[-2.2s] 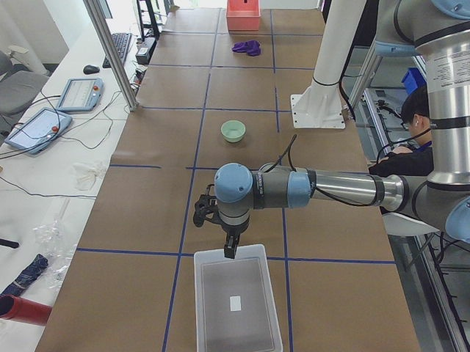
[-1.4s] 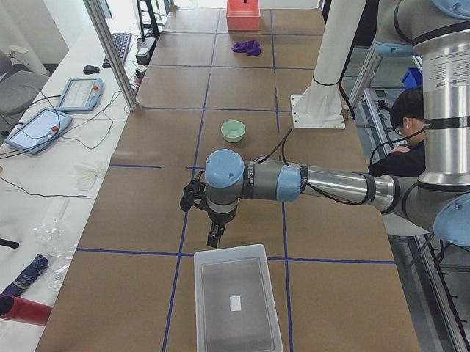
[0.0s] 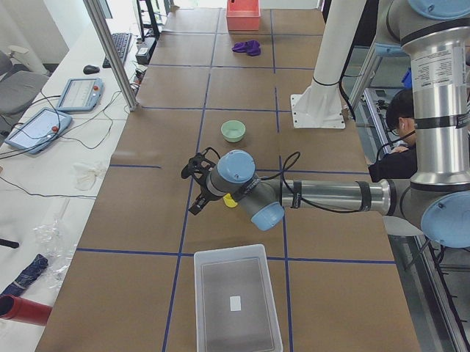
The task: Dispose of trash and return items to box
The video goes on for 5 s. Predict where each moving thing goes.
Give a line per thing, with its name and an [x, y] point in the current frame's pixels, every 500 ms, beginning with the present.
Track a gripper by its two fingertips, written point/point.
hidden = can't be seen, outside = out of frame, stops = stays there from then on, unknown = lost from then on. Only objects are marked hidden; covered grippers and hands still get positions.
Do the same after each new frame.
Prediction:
yellow cup: [231, 198] [231, 198] [231, 198] [232, 194] [234, 191] [234, 197] [230, 221] [227, 245] [225, 258] [224, 266] [223, 274]
robot's left gripper: [194, 208]/[210, 189] [218, 208]/[224, 190] [228, 206]/[230, 194] [231, 206]/[232, 196] [232, 199]/[232, 198] [235, 197]/[235, 197] [227, 217]/[227, 216] [220, 248]/[221, 247] [218, 271]/[218, 271] [220, 270]/[220, 269] [225, 271]/[226, 270]

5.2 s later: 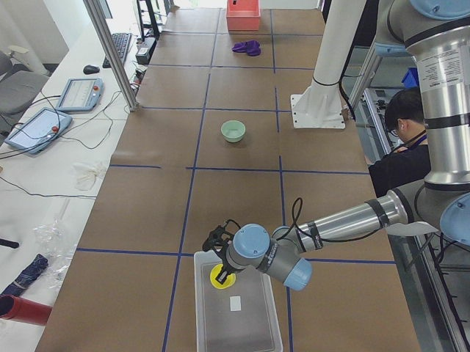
purple cloth: [247, 48] [247, 48] [247, 48] [247, 48] [247, 48] [247, 47] [246, 30] [245, 13] [245, 1] [245, 3] [241, 14]
robot's left gripper: [223, 273]/[228, 266] [204, 258]/[221, 239] [192, 230]/[210, 212] [190, 223]/[208, 206] [189, 221]/[208, 204] [188, 221]/[207, 204] [188, 220]/[207, 203] [188, 220]/[207, 203] [188, 220]/[207, 203] [188, 217]/[206, 199] [188, 201]/[206, 185]
robot's right gripper: [235, 7]/[232, 1] [233, 6]/[229, 1] [234, 21]/[231, 16] [244, 40]/[241, 35] [249, 52]/[245, 46] [247, 52]/[246, 49] [245, 42]/[245, 42] [242, 13]/[241, 13] outside outside outside

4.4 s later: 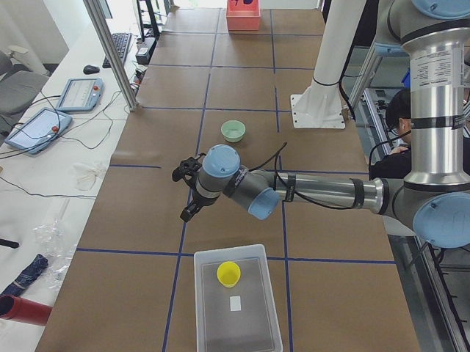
light green bowl: [233, 131] [233, 131] [233, 131] [233, 131] [233, 131] [232, 131] [229, 129] [226, 127] [218, 135] [210, 168] [222, 218]
purple cloth: [246, 1] [242, 11] [240, 15] stops
robot's left gripper: [188, 218]/[206, 200] [188, 209]/[206, 192] [193, 172]/[211, 158] [210, 151]/[223, 137] [228, 141]/[235, 127] [233, 140]/[236, 130] [233, 145]/[236, 136] [231, 137]/[231, 137] [209, 137]/[209, 137] [192, 174]/[192, 173] [192, 240]/[193, 239]
robot's right gripper: outside outside [239, 2]/outside stops

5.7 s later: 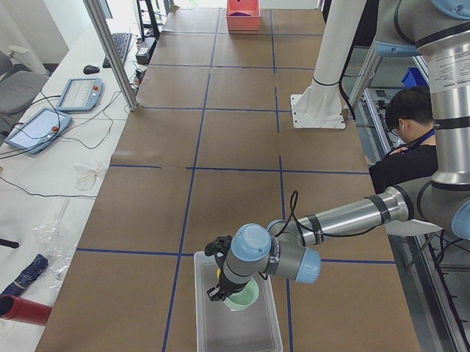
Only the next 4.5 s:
light green bowl: [241, 293] [241, 303] [242, 313] [242, 320] stops
robot's left gripper: [223, 298]/[224, 298] [234, 313]/[235, 313] [229, 316]/[237, 310] [208, 290]/[223, 267] [213, 254]/[222, 229] [230, 255]/[234, 229] [239, 264]/[242, 237] stops
robot's right gripper: [239, 4]/outside [239, 3]/outside [239, 3]/outside [236, 3]/outside [234, 3]/outside [237, 8]/[235, 2] [240, 8]/[238, 2] stops

